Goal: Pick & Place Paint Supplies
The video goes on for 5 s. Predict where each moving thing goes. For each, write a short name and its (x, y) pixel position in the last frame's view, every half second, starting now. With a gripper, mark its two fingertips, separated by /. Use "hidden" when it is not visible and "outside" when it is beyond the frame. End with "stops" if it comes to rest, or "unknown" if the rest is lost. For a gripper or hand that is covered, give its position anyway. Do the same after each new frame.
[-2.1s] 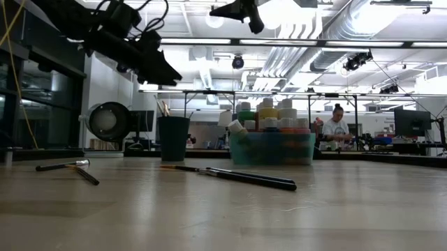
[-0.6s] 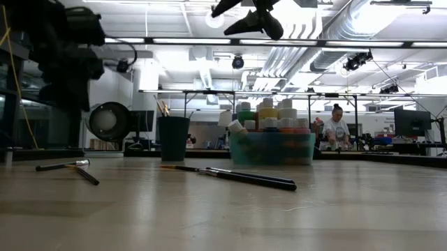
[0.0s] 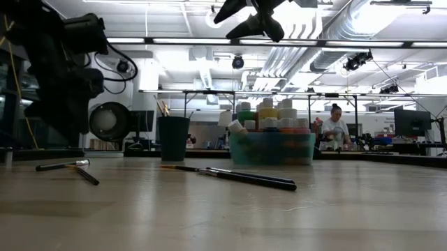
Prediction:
black paintbrush with silver ferrule: (63, 165) (63, 165) (62, 165) (61, 165) (61, 165) (45, 165) (105, 117) (166, 69) (181, 89) (180, 108) (174, 125)
robot's left gripper: (74, 140)/(86, 133) (82, 157)/(95, 152) (79, 165)/(92, 161) (76, 166)/(86, 164) (78, 166)/(88, 163) (81, 165)/(83, 165) (108, 149)/(108, 149) (185, 44)/(185, 44) (197, 67)/(197, 67) (194, 87)/(194, 87) (189, 80)/(193, 79)
robot's right gripper: (214, 21)/(225, 36) (214, 23)/(225, 37) (215, 23)/(225, 37) (215, 24)/(225, 37) (216, 26)/(226, 39) (216, 26)/(226, 39) (223, 23)/(233, 36) outside/(254, 3) outside outside outside

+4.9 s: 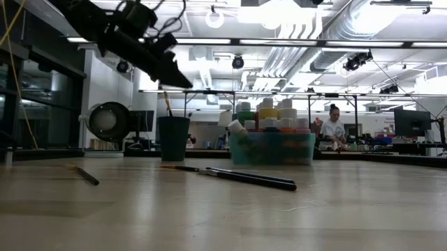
thin paintbrush with orange bristles: (198, 170) (198, 170) (198, 170) (198, 170) (198, 170) (198, 170) (198, 170) (200, 170) (204, 170) (203, 166) (193, 140)
robot's left gripper: (190, 89)/(193, 88) (178, 44)/(179, 39) (155, 21)/(153, 14) (145, 24)/(140, 16) (143, 28)/(138, 21) (142, 30)/(137, 23) stops
robot's right gripper: outside outside outside (179, 32)/(197, 45) (173, 122)/(190, 126) (186, 156)/(202, 156) (186, 175)/(203, 174) (198, 194)/(208, 193) (204, 196)/(207, 196) (201, 178)/(201, 178) (189, 143)/(190, 143)

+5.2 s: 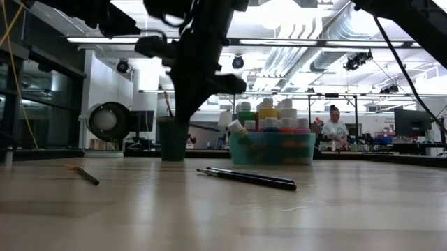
thin paintbrush with orange bristles: (187, 124) (183, 110) (178, 95) (174, 88) (174, 108) (173, 128) stops
robot's left gripper: (141, 33)/(137, 25) (142, 32)/(137, 24) (143, 31)/(138, 23) (142, 31)/(138, 23) (141, 33)/(137, 25) (141, 33)/(137, 25) (141, 33)/(137, 25) (141, 33)/(136, 26) (138, 39)/(132, 32) (136, 41)/(130, 33) (135, 42)/(128, 34)
robot's right gripper: (181, 123)/(181, 123) (175, 58)/(175, 58) (172, 47)/(172, 48) (175, 85)/(175, 85) (176, 99)/(176, 99) (173, 102)/(179, 104) (173, 76)/(183, 79) (201, 67)/(212, 72) (197, 56)/(210, 63) (229, 104)/(245, 108) (239, 149)/(255, 148)

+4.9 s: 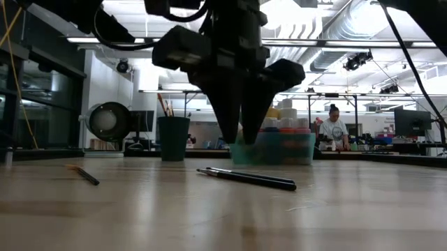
black paintbrush with dark bristles: (250, 175) (250, 175) (252, 175) (261, 174) (261, 174) (265, 174) (270, 174) (274, 174) (275, 174) (276, 174) (267, 173)
long black flat paintbrush: (247, 179) (247, 179) (250, 179) (262, 178) stops
robot's right gripper: (236, 145)/(252, 145) (245, 168)/(260, 166) (236, 170)/(251, 169) (238, 178)/(253, 175) (237, 173)/(251, 171) (242, 163)/(255, 161) (239, 164)/(250, 161) (242, 175)/(252, 172) (241, 178)/(251, 175) (239, 178)/(246, 176) (250, 196)/(254, 194)

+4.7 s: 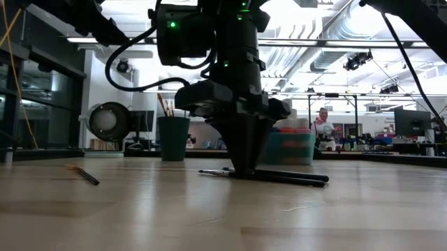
black paintbrush with dark bristles: (276, 174) (262, 173) (247, 172) (241, 172) stops
robot's right gripper: (244, 183)/(250, 181) (252, 196)/(253, 195) (238, 175)/(239, 175) (219, 142)/(219, 142) (185, 135)/(197, 140) (178, 127)/(194, 134) (156, 94)/(171, 103) (140, 105)/(155, 111) (182, 144)/(196, 145) (185, 169)/(199, 168) (191, 176)/(206, 175)

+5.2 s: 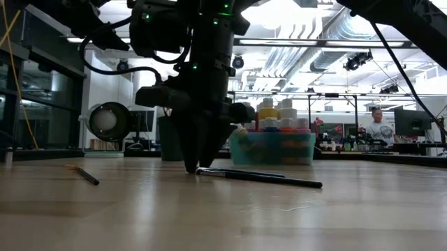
black paintbrush with dark bristles: (240, 172) (237, 172) (228, 164) (216, 113) (198, 62) (175, 23) (169, 12) (171, 16) (170, 34) (175, 69) (180, 97)
robot's left gripper: (129, 50)/(121, 42) (129, 50)/(121, 42) (129, 49)/(121, 42) (130, 49)/(122, 42) (140, 32)/(134, 24) (162, 11)/outside (173, 16)/(170, 0) (172, 10)/(172, 9) (172, 16)/(172, 16) (178, 66)/(179, 66) (184, 92)/(185, 91)
robot's right gripper: (194, 177)/(206, 175) (192, 177)/(193, 177) (191, 162)/(191, 162) (191, 107)/(191, 107) (192, 47)/(192, 47) (168, 2)/(168, 3) outside outside outside outside outside

